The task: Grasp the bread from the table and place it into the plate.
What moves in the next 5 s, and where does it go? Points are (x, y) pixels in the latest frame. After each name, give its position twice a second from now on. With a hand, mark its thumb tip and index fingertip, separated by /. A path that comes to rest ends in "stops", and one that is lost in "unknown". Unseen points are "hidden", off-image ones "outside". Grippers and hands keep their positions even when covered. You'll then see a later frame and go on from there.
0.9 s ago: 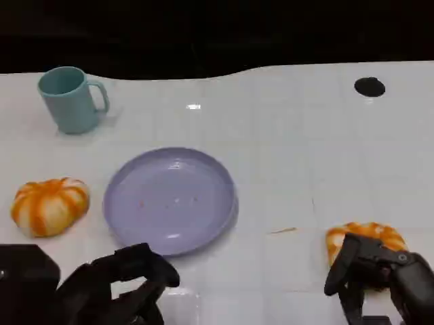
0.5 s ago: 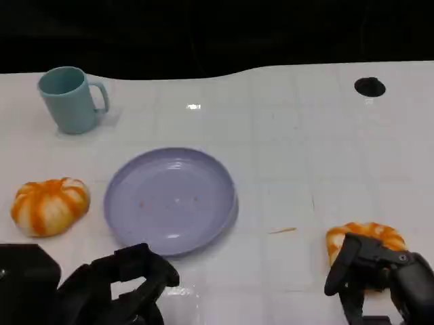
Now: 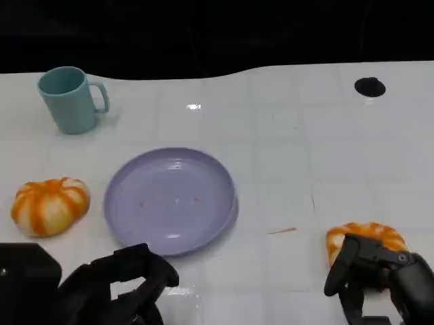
orange striped bread: (367, 257) (367, 257) (367, 257) (367, 257) (367, 257) (366, 257) (360, 244) (360, 231) (333, 206) (281, 190) (218, 181)
left robot hand: (160, 282)/(174, 283) (160, 282)/(174, 283) (160, 282)/(174, 283) (160, 282)/(174, 283) (162, 280)/(176, 282) (163, 279)/(178, 282) (164, 279)/(178, 281) (164, 279)/(178, 281) (165, 278)/(180, 281) (170, 281)/(184, 283) (176, 284)/(189, 286)
right robot hand: (340, 284)/(328, 292) (349, 292)/(329, 270) (357, 299)/(330, 247) (366, 307)/(331, 225) (367, 306)/(334, 232) (366, 299)/(337, 238) (352, 275)/(332, 225) (349, 263)/(336, 224) (320, 238)/(312, 204) (268, 221)/(261, 188) (204, 212)/(198, 177)

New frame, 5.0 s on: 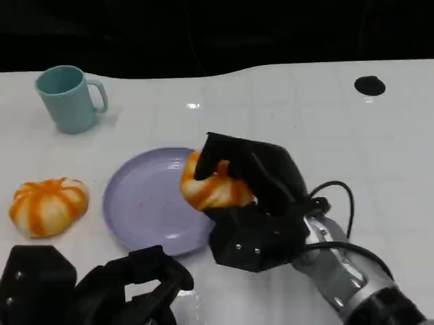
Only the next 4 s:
orange striped bread: (218, 181) (195, 189) (176, 219) stops
left robot hand: (176, 284)/(189, 286) (180, 286)/(194, 289) (180, 286)/(195, 288) (179, 284)/(192, 287) (176, 283)/(190, 285) (173, 283)/(187, 284) (171, 282)/(185, 284) (169, 282)/(183, 284) (166, 282)/(181, 284)
right robot hand: (204, 212)/(198, 177) (188, 210)/(169, 170) (174, 211)/(161, 156) (206, 225)/(188, 165) (249, 245)/(224, 196) (304, 262)/(282, 257) (338, 277)/(323, 285) (341, 279)/(327, 286) (343, 281)/(331, 287)

